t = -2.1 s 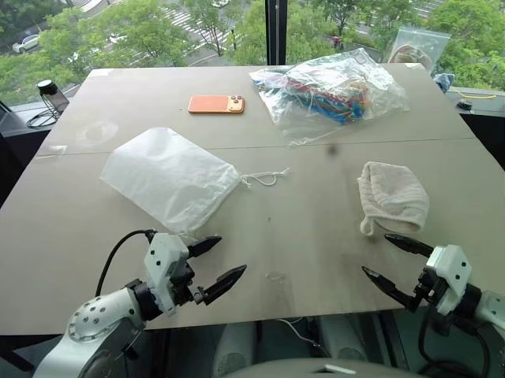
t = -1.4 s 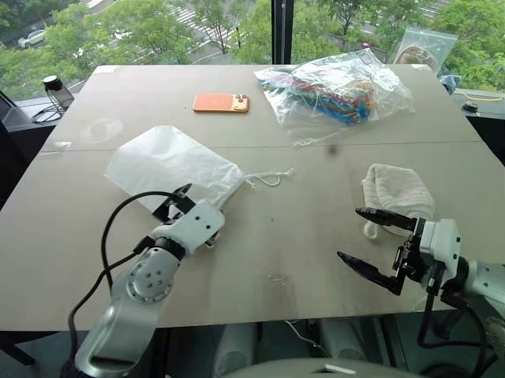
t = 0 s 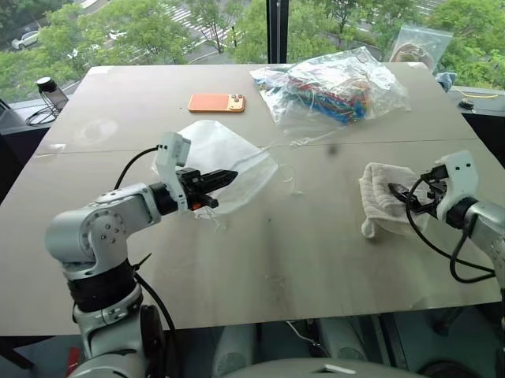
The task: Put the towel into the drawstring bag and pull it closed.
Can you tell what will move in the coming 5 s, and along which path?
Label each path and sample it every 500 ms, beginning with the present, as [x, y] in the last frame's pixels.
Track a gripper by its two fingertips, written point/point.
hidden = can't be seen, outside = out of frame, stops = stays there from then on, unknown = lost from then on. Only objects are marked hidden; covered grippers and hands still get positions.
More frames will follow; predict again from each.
white drawstring bag: [218, 165] [222, 166] [221, 150] [214, 133] [200, 150] [210, 166] [208, 146] [207, 130] [216, 128] [205, 124] [227, 161]
cream towel: [392, 198] [383, 203] [334, 201] [277, 197] [273, 197] [268, 209] [262, 206] [262, 184] [265, 173] [272, 177] [263, 213]
left gripper: [236, 172]/[238, 173] [246, 168]/[248, 169] [257, 167]/[260, 169] [266, 170]/[269, 172] [255, 165]/[259, 167] [253, 174]/[256, 176] [257, 192]/[260, 195] [256, 188]/[259, 190] [262, 170]/[266, 172] [279, 184]/[282, 187] [260, 189]/[264, 191]
right gripper: [388, 183]/[393, 194] [378, 196]/[381, 202] [328, 194]/[330, 197] [270, 187]/[268, 189] [273, 191]/[270, 193] [268, 202]/[265, 204] [262, 198]/[259, 201] [265, 176]/[263, 179] [268, 162]/[265, 165] [279, 175]/[278, 180] [280, 195]/[264, 210]

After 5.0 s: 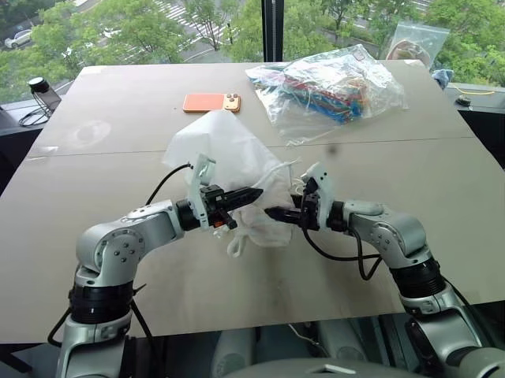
white drawstring bag: [227, 161] [225, 160] [214, 138] [199, 109] [210, 124] [221, 138] [225, 148] [223, 149] [226, 155] [226, 155] [232, 154]
cream towel: [263, 213] [260, 211] [245, 190] [245, 165] [249, 172] [252, 180] [251, 184] [247, 186] [247, 187] [247, 186] [251, 184]
left gripper: [260, 189]/[264, 191] [259, 188]/[262, 191] [255, 193]/[258, 195] [255, 196]/[259, 198] [254, 195]/[257, 198] [252, 195]/[255, 197] [252, 187]/[255, 189] [260, 184]/[263, 186] [254, 184]/[257, 186] [252, 181]/[255, 183] [236, 176]/[243, 179]
right gripper: [280, 195]/[264, 210] [283, 203]/[269, 215] [260, 189]/[256, 192] [263, 166]/[259, 171] [275, 174]/[266, 183] [286, 183]/[274, 194] [294, 184]/[279, 198] [263, 186]/[255, 194] [285, 185]/[274, 196] [303, 171]/[295, 179] [309, 162]/[306, 165]

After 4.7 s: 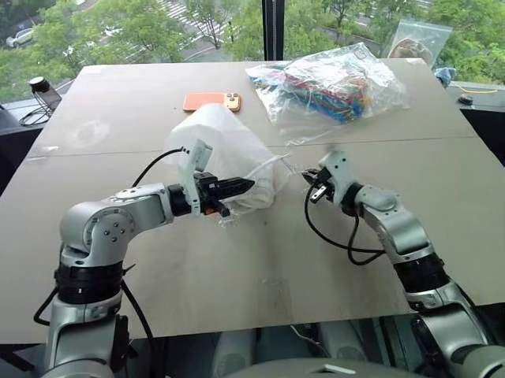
white drawstring bag: [226, 155] [235, 154] [247, 154] [249, 154] [246, 154] [249, 155] [273, 120] [277, 75] [263, 80] [261, 146] [247, 160]
cream towel: [247, 185] [254, 184] [264, 183] [268, 183] [266, 183] [264, 175] [285, 158] [283, 116] [264, 109] [268, 169] hidden
left gripper: [252, 180]/[255, 183] [226, 173]/[235, 177] [222, 197]/[235, 206] [237, 217]/[252, 230] [252, 217]/[262, 226] [254, 202]/[258, 205] [197, 120]/[200, 122] [130, 45]/[134, 46] [117, 54]/[122, 55] [182, 150]/[190, 153] [186, 196]/[206, 203]
right gripper: [305, 170]/[301, 173] [312, 156]/[309, 160] [312, 152]/[309, 157] [312, 154]/[309, 160] [315, 154]/[312, 159] [326, 146]/[324, 151] [388, 55]/[385, 59] [425, 0]/[422, 3] outside [388, 137]/[380, 144] [370, 189]/[352, 207]

